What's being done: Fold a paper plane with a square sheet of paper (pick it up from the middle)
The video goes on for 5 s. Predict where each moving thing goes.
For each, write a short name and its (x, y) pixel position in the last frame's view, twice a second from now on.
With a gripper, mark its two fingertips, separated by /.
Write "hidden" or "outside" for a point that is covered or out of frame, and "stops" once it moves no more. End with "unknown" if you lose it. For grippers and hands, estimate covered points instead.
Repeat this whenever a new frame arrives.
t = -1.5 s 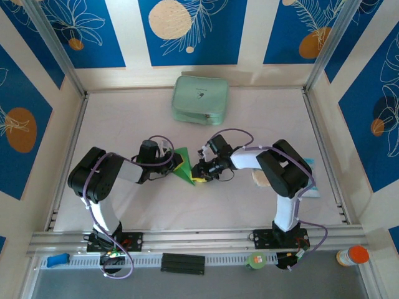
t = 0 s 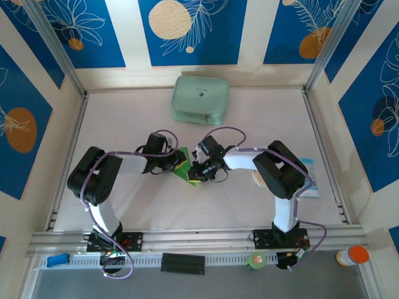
robot's left gripper: (183, 164)/(186, 161) (182, 164)/(185, 161) (182, 164)/(185, 161) (181, 165)/(185, 162) (181, 165)/(185, 162) (181, 165)/(185, 162) (183, 163)/(186, 162) (190, 173)/(191, 172) (188, 171)/(190, 171) (181, 164)/(183, 163) (170, 155)/(172, 154)
robot's right gripper: (190, 180)/(191, 180) (190, 182)/(192, 182) (194, 180)/(196, 181) (198, 180)/(202, 180) (187, 172)/(189, 172) (189, 178)/(191, 178) (195, 182)/(196, 182) stops

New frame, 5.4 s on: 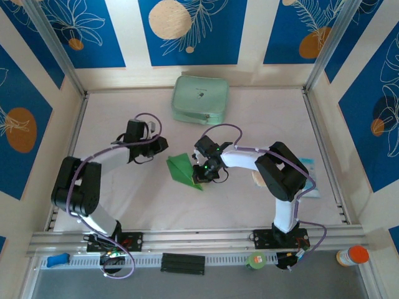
green folded paper: (183, 171) (185, 171) (186, 170) (186, 170) (186, 170) (186, 170) (186, 170) (186, 167) (186, 162) (183, 153) (183, 151)
robot's left gripper: (165, 147)/(168, 146) (178, 164)/(179, 163) (179, 163)/(180, 163) (179, 163)/(180, 163) (179, 163)/(179, 163) (179, 163)/(180, 163) (173, 156)/(180, 151) (162, 163)/(171, 155) (161, 162)/(171, 153) (180, 156)/(187, 150) (187, 150)/(190, 148)
robot's right gripper: (198, 183)/(198, 183) (198, 182)/(199, 182) (192, 171)/(192, 171) (187, 174)/(187, 174) (195, 180)/(195, 180) (203, 180)/(204, 180) (194, 165)/(199, 165) (190, 167)/(194, 167) (191, 160)/(191, 161) (189, 148)/(189, 148) (189, 145)/(189, 145)

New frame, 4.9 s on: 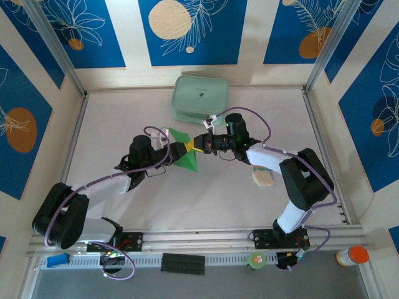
green folded paper: (183, 152) (183, 148) (182, 147) (170, 150) (161, 152) (156, 153) (165, 154) (170, 156) (170, 155) (170, 155) (173, 154)
robot's left gripper: (187, 151)/(190, 148) (188, 148)/(189, 147) (187, 149)/(187, 149) (174, 149)/(175, 149) (165, 154)/(165, 154) (161, 156)/(164, 158) (167, 158)/(171, 160) (177, 163)/(185, 164) (173, 160)/(183, 159) (154, 161)/(165, 160) (164, 156)/(164, 156)
robot's right gripper: (189, 145)/(189, 145) (189, 144)/(190, 144) (197, 142)/(200, 145) (218, 139)/(226, 142) (226, 144)/(236, 146) (230, 145)/(239, 148) (231, 144)/(241, 148) (238, 145)/(247, 149) (233, 148)/(242, 153) (226, 151)/(235, 154) (225, 150)/(234, 154)

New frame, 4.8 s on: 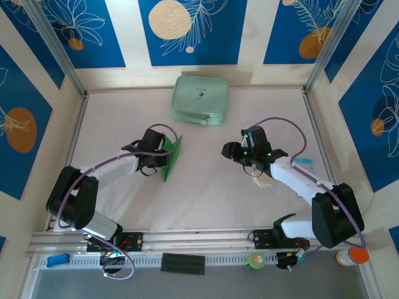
green folded paper: (170, 155) (178, 151) (186, 155) (191, 159) stops
robot's left gripper: (160, 159)/(166, 159) (171, 150)/(171, 150) (183, 157)/(184, 157) (190, 162)/(199, 167) (186, 163)/(191, 163) (183, 164)/(185, 164) (180, 165)/(181, 164) stops
robot's right gripper: (225, 151)/(234, 155) (225, 150)/(234, 154) (238, 148)/(246, 154) (241, 149)/(249, 155) (237, 153)/(246, 159) (230, 153)/(238, 158) (209, 159)/(216, 164) (199, 164)/(205, 168) (198, 164)/(202, 167) (195, 163)/(198, 165) (194, 163)/(196, 165)

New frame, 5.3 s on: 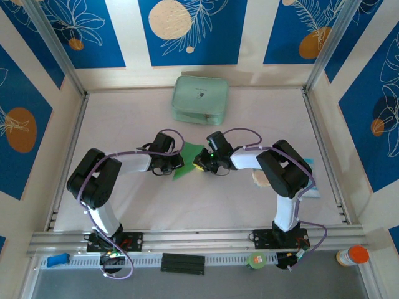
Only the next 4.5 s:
green folded paper: (190, 159) (193, 156) (197, 157) (201, 159) (204, 160) stops
robot's left gripper: (180, 165)/(181, 164) (175, 164)/(182, 162) (184, 164)/(195, 170) (197, 169)/(202, 179) (199, 166)/(201, 172) (197, 169)/(199, 172) (198, 170)/(201, 174) (199, 171)/(200, 173) (198, 172)/(199, 174) (197, 173)/(197, 174)
robot's right gripper: (196, 163)/(197, 165) (201, 160)/(201, 160) (209, 162)/(209, 162) (211, 162)/(211, 162) (212, 162)/(212, 162) (213, 161)/(213, 161) (212, 162)/(212, 162) (211, 162)/(211, 162) (209, 160)/(214, 166) (218, 157)/(226, 163)

